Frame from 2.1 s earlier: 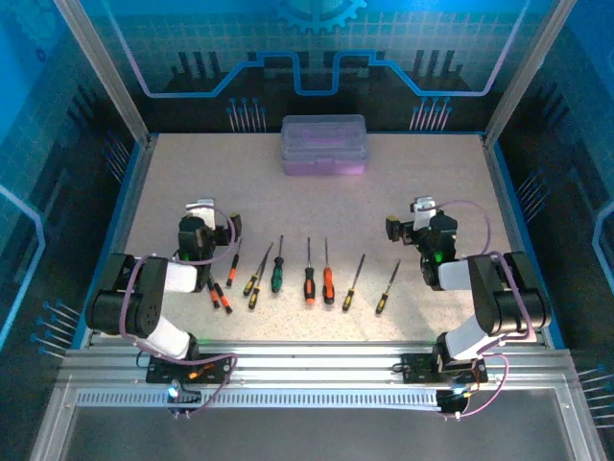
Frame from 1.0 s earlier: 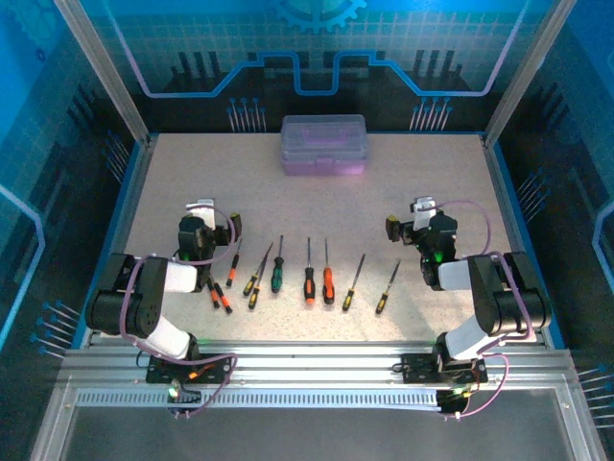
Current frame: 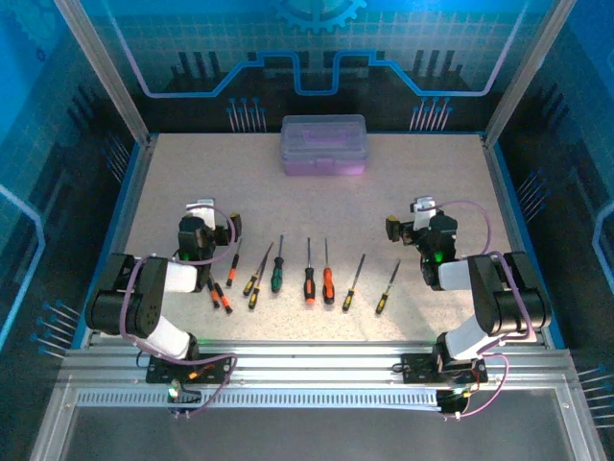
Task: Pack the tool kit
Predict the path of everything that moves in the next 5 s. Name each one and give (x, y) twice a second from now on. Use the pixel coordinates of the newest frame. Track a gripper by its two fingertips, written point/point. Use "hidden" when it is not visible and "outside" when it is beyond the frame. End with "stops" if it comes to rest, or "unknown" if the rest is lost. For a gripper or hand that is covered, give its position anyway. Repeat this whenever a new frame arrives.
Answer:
purple toolbox with clear lid: (324, 145) (324, 145) (324, 145) (324, 145) (324, 145) (324, 145) (327, 148) (336, 157) (341, 161) (341, 161) (343, 168)
robot's left gripper: (201, 215)/(233, 215) (199, 212)/(231, 212) (167, 159)/(199, 144) (225, 145)/(248, 131) (269, 137)/(293, 130) (272, 145)/(295, 137) (277, 149)/(297, 142) (305, 184)/(325, 178) (314, 183)/(339, 182) (293, 143)/(321, 144) (304, 156)/(327, 159)
robot's right gripper: (393, 217)/(424, 211) (394, 213)/(426, 207) (405, 143)/(440, 148) (398, 171)/(420, 179) (391, 180)/(413, 188) (387, 187)/(409, 195) (387, 184)/(405, 191) (386, 182)/(404, 189) (381, 155)/(399, 164) (372, 169)/(392, 178) (368, 176)/(389, 185)

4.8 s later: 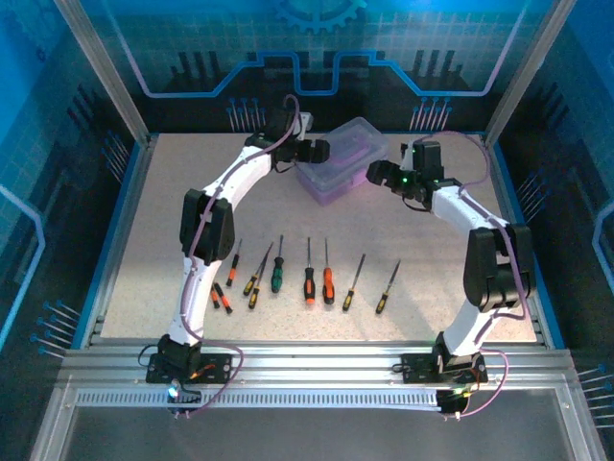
purple toolbox with clear lid: (342, 160) (346, 180) (351, 194) (347, 197) (347, 197) (346, 195) (342, 188) stops
robot's left gripper: (298, 150)/(324, 152) (312, 175)/(335, 178) (324, 197)/(345, 201) (324, 168)/(351, 172) (319, 177)/(349, 183) (324, 185)/(348, 189) (319, 178)/(340, 179) stops
robot's right gripper: (370, 173)/(391, 182) (364, 171)/(383, 179) (366, 170)/(387, 177) (359, 169)/(379, 174) (374, 185)/(393, 193) (374, 190)/(391, 200) (368, 183)/(378, 195) (367, 182)/(373, 194) (366, 182)/(369, 194) stops

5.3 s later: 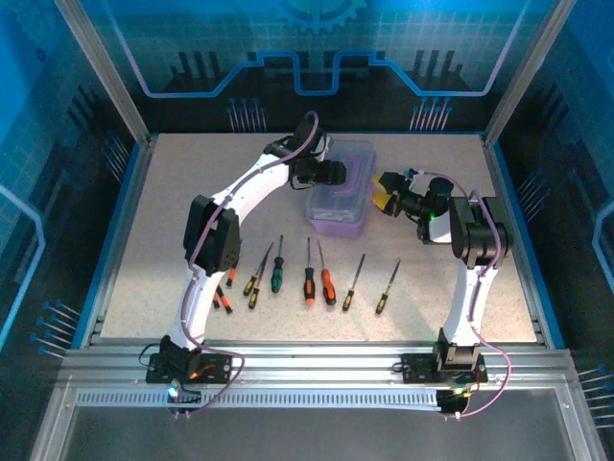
robot's right gripper: (372, 178)/(371, 192) (388, 165)/(386, 176) (372, 174)/(374, 187) (365, 178)/(366, 191) (365, 177)/(366, 190) (363, 178)/(363, 191) (363, 178)/(361, 191) (367, 175)/(365, 189) (384, 161)/(381, 173) (395, 160)/(392, 171) (382, 169)/(386, 180)

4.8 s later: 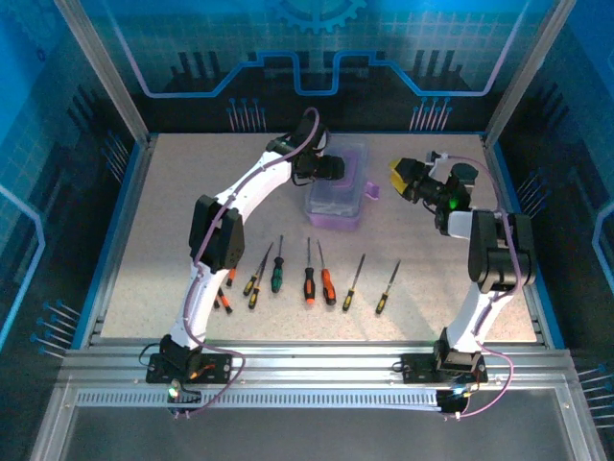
purple toolbox with clear lid: (338, 182) (342, 182) (345, 178) (347, 176) (345, 174) (345, 173) (341, 173) (336, 173) (330, 173) stops
robot's left gripper: (315, 173)/(337, 174) (318, 176)/(338, 172) (323, 172)/(340, 164) (324, 172)/(339, 164) (315, 172)/(336, 160) (276, 181)/(297, 167) (258, 204)/(283, 190) (243, 219)/(269, 206) (249, 212)/(273, 199) (260, 197)/(282, 184) (260, 201)/(282, 188)
robot's right gripper: (390, 165)/(390, 176) (378, 174)/(383, 185) (363, 167)/(370, 177) (362, 165)/(364, 172) (357, 163)/(358, 165) (345, 160)/(346, 161) (326, 161)/(327, 161) (313, 164)/(314, 165) (302, 165)/(303, 165) (289, 167)/(295, 169) (313, 148)/(324, 152)

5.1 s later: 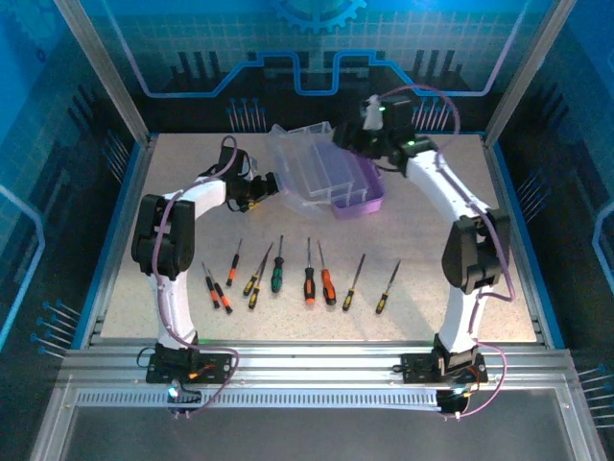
robot's left gripper: (259, 201)/(282, 189) (254, 204)/(277, 191) (252, 205)/(276, 192) (248, 207)/(272, 194) (237, 209)/(263, 195) (225, 173)/(252, 156) (240, 187)/(266, 172) (243, 187)/(269, 173) (250, 190)/(275, 177) (263, 196)/(289, 186) (266, 199)/(292, 189)
robot's right gripper: (332, 138)/(343, 142) (368, 162)/(381, 166) (374, 187)/(376, 188) (379, 197)/(382, 198) (379, 197)/(382, 198) (374, 186)/(390, 192) (382, 169)/(400, 176) (349, 224)/(363, 222) (328, 250)/(341, 245) (326, 276)/(340, 272) (321, 287)/(334, 283)

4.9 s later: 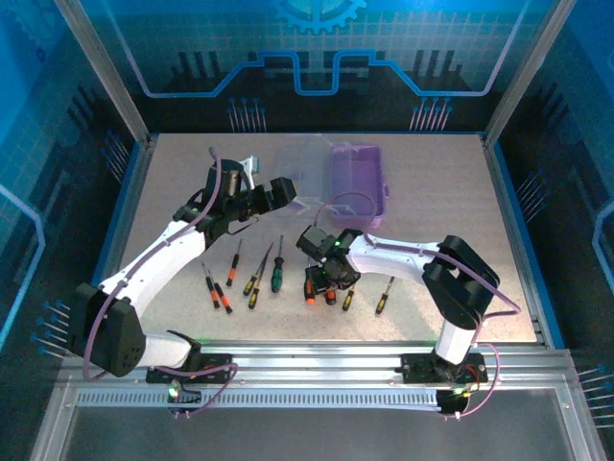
large orange-handled screwdriver: (325, 274) (326, 274) (329, 267) (337, 255) (358, 184) (364, 168) (363, 174) (360, 181) (356, 184) stops
robot's left gripper: (266, 199)/(293, 189) (266, 199)/(292, 189) (265, 199)/(292, 190) (264, 199)/(291, 190) (293, 199)/(312, 189) (300, 202)/(317, 191) (299, 200)/(317, 191) (298, 202)/(316, 193) (297, 203)/(316, 193) (288, 204)/(310, 194) (250, 198)/(275, 183)
robot's right gripper: (321, 287)/(334, 283) (323, 288)/(333, 285) (325, 281)/(333, 279) (335, 267)/(343, 266) (354, 197)/(362, 198) (359, 180)/(365, 181) (356, 192)/(362, 193) (352, 195)/(361, 196) (355, 185)/(366, 187) (368, 185)/(378, 187) (330, 253)/(348, 252)

